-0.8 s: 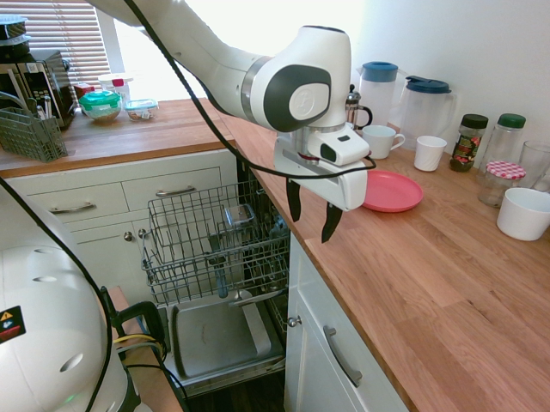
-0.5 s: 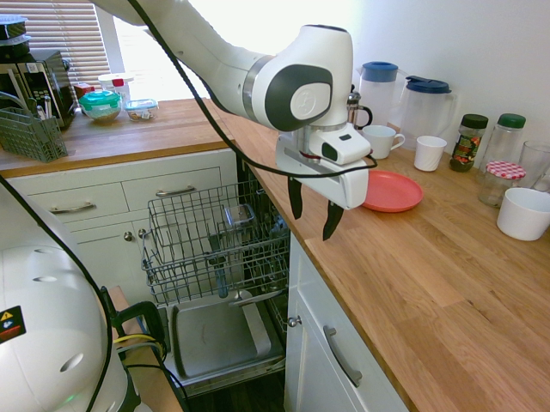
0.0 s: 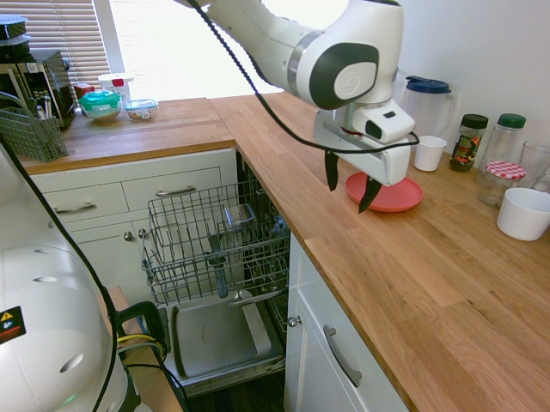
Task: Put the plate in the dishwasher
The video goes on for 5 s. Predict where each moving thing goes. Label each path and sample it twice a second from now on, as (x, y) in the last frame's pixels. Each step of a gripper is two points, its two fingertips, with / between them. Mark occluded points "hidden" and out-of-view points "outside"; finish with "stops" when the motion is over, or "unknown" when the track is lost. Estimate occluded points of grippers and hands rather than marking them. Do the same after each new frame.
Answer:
red plate: (384, 191) (384, 191) (384, 191) (384, 191) (384, 191) (384, 190) (380, 188) (373, 177) (367, 151) (327, 146) (283, 147)
gripper: (361, 210)/(334, 190) (409, 203)/(382, 181) (421, 210)/(397, 185) (418, 210)/(397, 184) (418, 212)/(397, 186) (415, 211)/(397, 188) (409, 207)/(401, 197) (405, 204)/(404, 202) (412, 164)/(412, 164) (355, 133)/(355, 133) (301, 122)/(301, 122)

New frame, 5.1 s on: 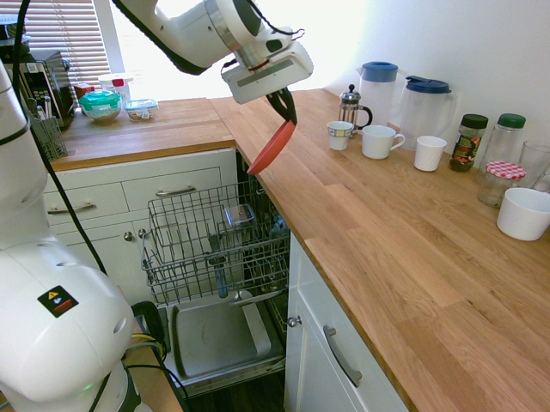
red plate: (272, 147) (252, 160) (225, 167) (195, 185) (192, 196) (195, 204) (197, 212) (198, 221) stops
gripper: (289, 122)/(289, 122) (262, 134)/(262, 134) (229, 134)/(229, 134) (192, 155)/(192, 155) (186, 165)/(186, 165) (187, 168)/(187, 168) (192, 179)/(192, 179) (192, 195)/(192, 195) (192, 194)/(192, 194) (190, 191)/(188, 197) (172, 162)/(164, 175)

